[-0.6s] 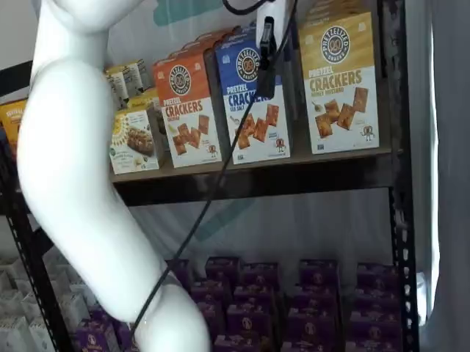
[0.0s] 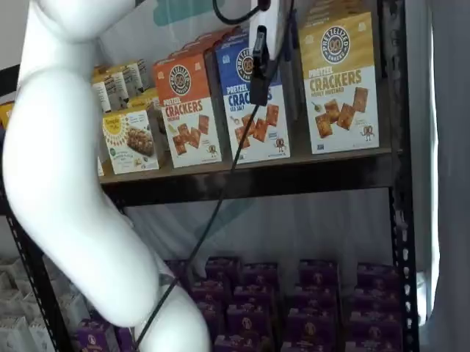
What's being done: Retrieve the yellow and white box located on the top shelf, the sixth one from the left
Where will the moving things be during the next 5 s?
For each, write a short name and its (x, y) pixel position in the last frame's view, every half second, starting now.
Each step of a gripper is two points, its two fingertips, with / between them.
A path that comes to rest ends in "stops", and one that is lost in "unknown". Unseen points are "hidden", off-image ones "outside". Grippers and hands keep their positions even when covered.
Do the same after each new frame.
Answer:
black two-finger gripper: (258, 103)/(264, 95) (264, 79)/(272, 74) (273, 56)/(281, 54) (292, 44)/(297, 43) (305, 39)/(308, 41) (309, 41)/(312, 42) (314, 47)/(317, 46) (316, 51)/(319, 49) (316, 54)/(319, 51) stops

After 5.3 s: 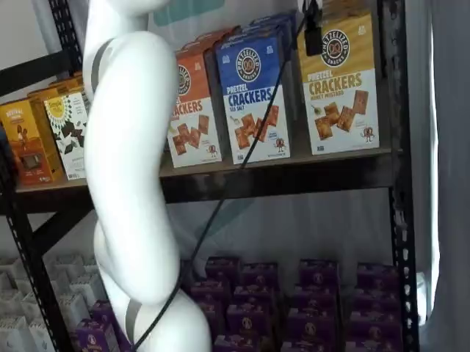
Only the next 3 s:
yellow and white pretzel cracker box: (340, 86) (340, 85) (335, 87) (323, 93) (312, 98) (288, 114) (258, 134)
black two-finger gripper: (314, 54)/(316, 53) (314, 53)/(317, 52) (309, 55)/(312, 53) (297, 60)/(300, 58) (284, 65)/(288, 63) (260, 79)/(265, 76) (229, 99)/(235, 94)

